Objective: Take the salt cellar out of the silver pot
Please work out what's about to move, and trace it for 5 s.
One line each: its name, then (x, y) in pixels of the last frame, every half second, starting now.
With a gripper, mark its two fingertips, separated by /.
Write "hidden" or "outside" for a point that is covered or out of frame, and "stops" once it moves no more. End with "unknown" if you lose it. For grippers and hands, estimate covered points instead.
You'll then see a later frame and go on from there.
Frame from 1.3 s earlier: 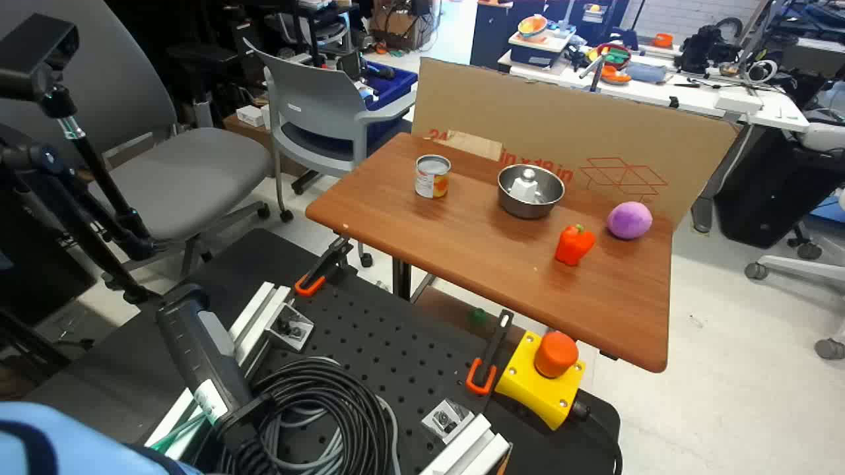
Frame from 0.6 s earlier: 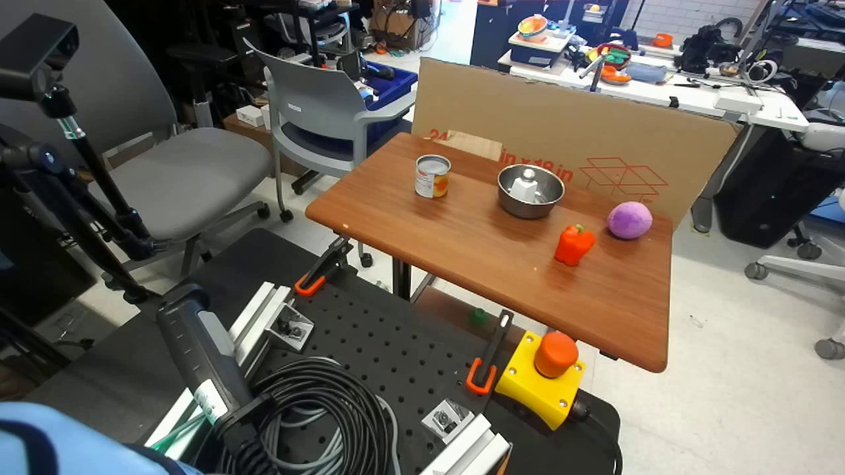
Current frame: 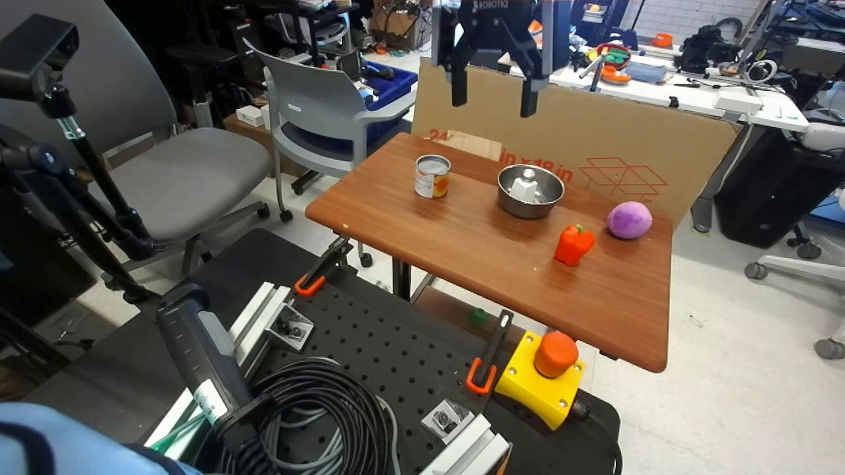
white salt cellar: (526, 189) (526, 189) (526, 189) (526, 189) (528, 190) (530, 191) (527, 183) (518, 155) (477, 166) (440, 190) (449, 212)
gripper: (527, 113)/(464, 105) (544, 184)/(493, 166) (550, 185)/(508, 165) (547, 188)/(509, 168) (543, 192)/(507, 171) (540, 190)/(516, 177) (532, 188)/(520, 181) (524, 149)/(509, 144) (497, 126)/(480, 120) (443, 191)/(424, 184) (442, 238)/(423, 232)

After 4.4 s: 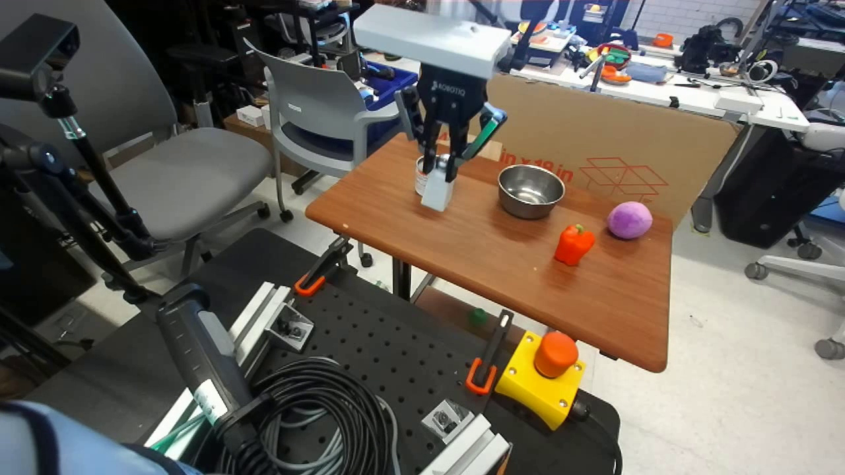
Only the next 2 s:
white salt cellar: (438, 186) (447, 208) (456, 230) (462, 238) (466, 236)
gripper: (450, 178)/(431, 171) (441, 231)/(422, 225) (459, 239)/(441, 234) (479, 237)/(452, 230) (500, 189)/(447, 174)

